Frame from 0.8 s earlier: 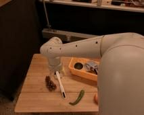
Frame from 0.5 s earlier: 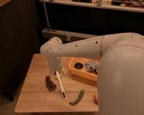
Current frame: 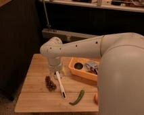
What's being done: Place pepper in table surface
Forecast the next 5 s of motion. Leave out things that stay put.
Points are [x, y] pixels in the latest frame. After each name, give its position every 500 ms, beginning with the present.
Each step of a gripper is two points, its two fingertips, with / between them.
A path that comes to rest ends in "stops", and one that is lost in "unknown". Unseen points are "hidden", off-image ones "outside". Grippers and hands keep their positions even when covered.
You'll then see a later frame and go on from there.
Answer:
robot's right gripper: [50, 75]/[64, 74] [50, 75]/[64, 74] [50, 75]/[64, 74] [54, 76]/[68, 76] [65, 83]/[77, 85] [70, 86]/[81, 89] [70, 85]/[82, 89] [77, 80]/[89, 85] [77, 79]/[90, 85] [73, 87]/[85, 92] [74, 88]/[87, 94]

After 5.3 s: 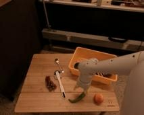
green pepper: [79, 98] [79, 98] [77, 98] [76, 97] [75, 92] [71, 81] [59, 70] [46, 68] [40, 79] [38, 88] [38, 91]
robot's right gripper: [74, 88]/[87, 95] [74, 90]/[86, 96] [74, 90]/[85, 96] [76, 91]/[82, 94] [78, 88]/[79, 88] [77, 75]/[78, 76] [63, 62]/[64, 62] [47, 58]/[48, 58] [41, 69]/[42, 69] [36, 80]/[37, 80] [35, 82]/[36, 82]

